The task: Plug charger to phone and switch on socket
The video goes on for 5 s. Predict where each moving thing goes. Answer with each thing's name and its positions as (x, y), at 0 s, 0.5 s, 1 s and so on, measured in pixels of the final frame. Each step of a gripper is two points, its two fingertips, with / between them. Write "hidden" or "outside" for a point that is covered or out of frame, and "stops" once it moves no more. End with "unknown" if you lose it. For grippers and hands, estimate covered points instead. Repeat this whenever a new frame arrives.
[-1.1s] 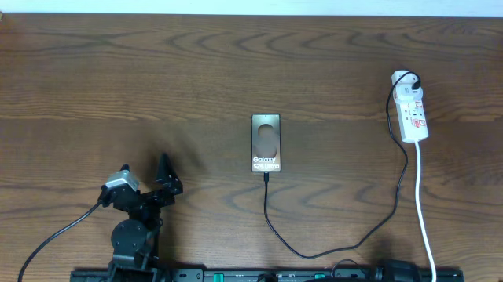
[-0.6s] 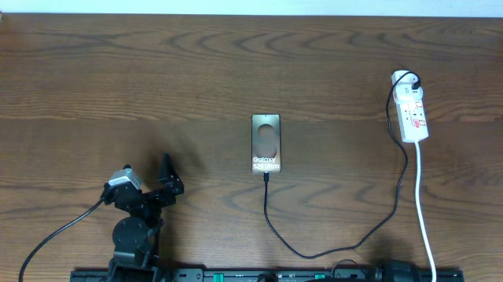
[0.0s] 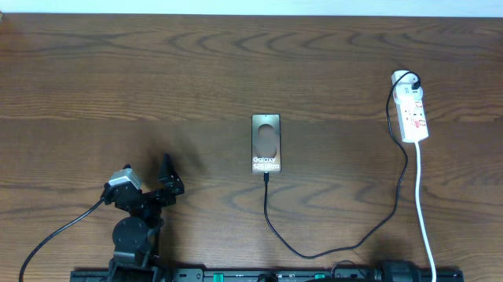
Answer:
robot's right gripper: outside outside outside/(487, 256) (419, 189)/(472, 184) (380, 146)/(420, 145) (366, 154)/(402, 152) (365, 157)/(399, 162) stops

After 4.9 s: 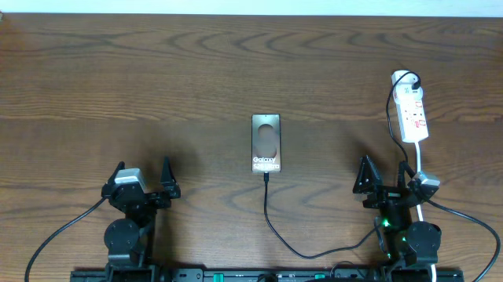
robot's right gripper: (366, 157)/(400, 162) (366, 157)/(400, 162) (358, 160)/(398, 160) stops

